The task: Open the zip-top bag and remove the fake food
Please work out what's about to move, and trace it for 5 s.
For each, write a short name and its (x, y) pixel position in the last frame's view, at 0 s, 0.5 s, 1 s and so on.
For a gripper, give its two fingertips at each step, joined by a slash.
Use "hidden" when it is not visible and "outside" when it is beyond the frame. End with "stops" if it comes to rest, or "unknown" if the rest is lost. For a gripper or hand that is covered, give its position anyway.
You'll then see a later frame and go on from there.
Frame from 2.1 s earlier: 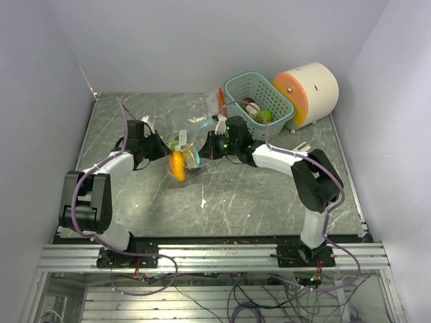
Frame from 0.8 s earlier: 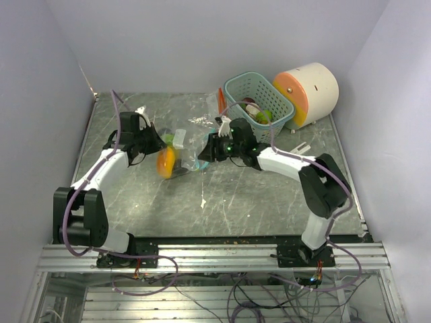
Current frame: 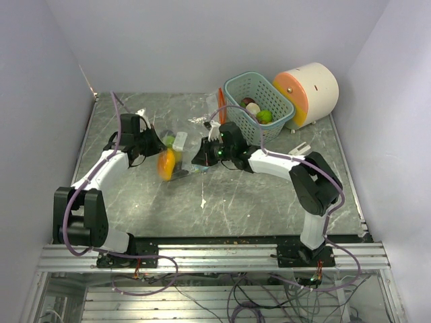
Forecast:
clear zip-top bag with blue seal: (184, 154) (186, 154) (176, 152) (180, 156) (187, 156) (191, 156) (190, 164) stops
orange fake mango: (166, 164) (169, 166) (158, 166) (163, 168) (170, 166) (176, 165) (174, 178) (173, 181) stops
yellow fake fruit: (176, 155) (179, 157) (164, 157) (170, 160) (179, 157) (189, 152) (195, 153) stops
dark round fake fruit: (178, 170) (184, 171) (173, 168) (177, 172) (183, 171) (191, 168) (196, 172) stops
small purple fake fruit: (167, 136) (171, 139) (156, 138) (161, 141) (171, 137) (179, 137) (179, 154) stops
green fake food: (170, 142) (173, 144) (158, 145) (163, 147) (175, 144) (184, 146) (176, 164) (175, 166) stops
robot's left gripper: (166, 148)/(166, 148) (168, 149)/(168, 149) (155, 149)/(155, 149) (162, 152)/(162, 152) (168, 151)/(168, 151) (183, 141)/(183, 141) (171, 156)/(177, 156) (169, 158)/(174, 158) (172, 159)/(172, 159) (172, 160)/(172, 160) (172, 163)/(172, 163)
robot's right gripper: (192, 162)/(193, 161) (203, 158)/(203, 158) (221, 166)/(221, 166) (209, 148)/(209, 148) (209, 161)/(210, 161) (208, 163)/(208, 163) (209, 164)/(211, 164) (210, 156)/(212, 155) (204, 167)/(213, 167) (203, 166)/(203, 166) (200, 156)/(207, 155)

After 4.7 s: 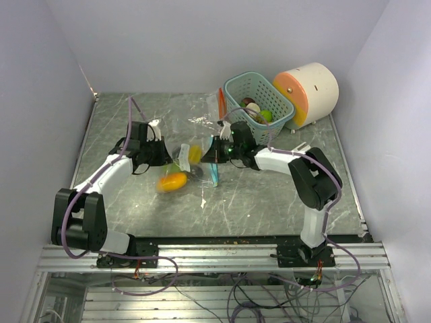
robot's left gripper: (172, 161)/(172, 161) (172, 166)/(172, 166) (171, 172)/(171, 172) stops
robot's right gripper: (201, 160)/(202, 160) (208, 164)/(214, 163) (214, 155)/(214, 155) (215, 157)/(215, 157) (213, 157)/(214, 158) (215, 150)/(215, 150) (210, 155)/(210, 156) (201, 154)/(203, 155) (194, 158)/(199, 158) (186, 156)/(196, 156) (183, 156)/(190, 156)

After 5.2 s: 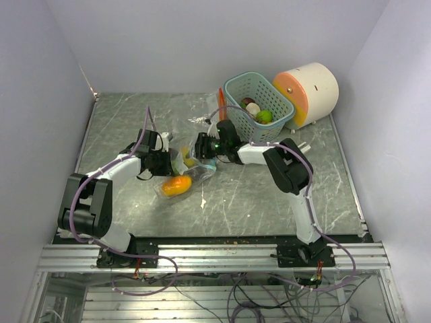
yellow fake fruit: (189, 157) (212, 149) (224, 131) (223, 138) (219, 155) (218, 163) (237, 138) (253, 116) hidden hidden (253, 119)
robot's right gripper: (188, 156)/(193, 157) (213, 149)/(218, 150) (224, 127)/(229, 128) (222, 135)/(227, 136) (214, 154)/(219, 155) (211, 165)/(217, 165) (238, 110)/(246, 111) (248, 108)/(262, 110) (227, 123)/(234, 122) (210, 154)/(211, 153) (206, 169)/(211, 168)

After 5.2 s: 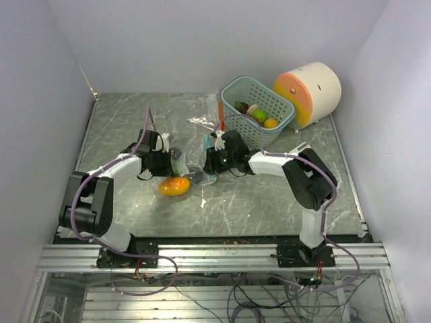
dark round fake fruit: (195, 174) (193, 176) (195, 176) (197, 176) (207, 168) (230, 126) (256, 119) hidden hidden (267, 123) (267, 123)
robot's right gripper: (203, 171)/(209, 169) (194, 165)/(199, 163) (187, 176)/(198, 171) (190, 183)/(198, 177) (199, 178)/(208, 173) (224, 123)/(235, 120) (248, 106)/(266, 105) (227, 117)/(244, 112) (219, 164)/(220, 163) (213, 171)/(214, 171) (209, 170)/(210, 169)

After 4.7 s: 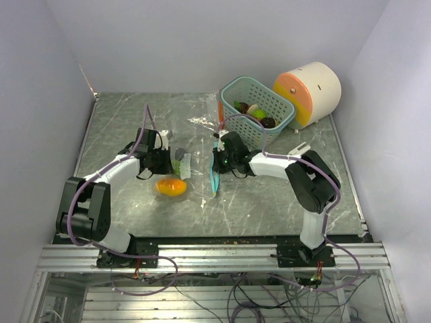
small purple fake fruit: (181, 154) (181, 154) (181, 154) (180, 154) (180, 155) (181, 155) (181, 155) (181, 155) (182, 156) (187, 160) (188, 162)
robot's right gripper: (212, 169)/(213, 169) (205, 170)/(207, 170) (203, 167)/(212, 166) (202, 164)/(203, 164) (203, 156)/(203, 156) (205, 157)/(211, 157) (221, 162)/(222, 162) (215, 162)/(216, 162) (204, 164)/(206, 164) (195, 171)/(199, 171) (193, 172)/(200, 171)

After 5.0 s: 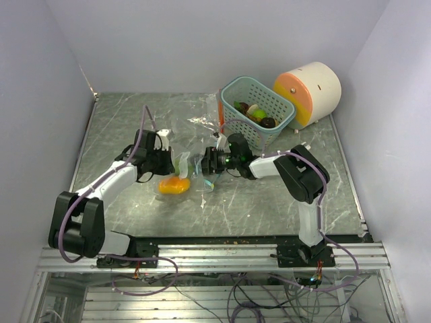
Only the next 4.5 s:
small purple fake fruit: (188, 162) (191, 161) (194, 159) (198, 160) (206, 156) (229, 128) (244, 123) (259, 118) hidden (259, 122)
robot's right gripper: (193, 172)/(200, 171) (192, 164)/(205, 162) (186, 158)/(200, 155) (189, 162)/(201, 159) (198, 161)/(210, 157) (228, 118)/(241, 117) (254, 104)/(270, 104) (250, 109)/(265, 108) (214, 139)/(220, 136) (208, 162)/(210, 161)

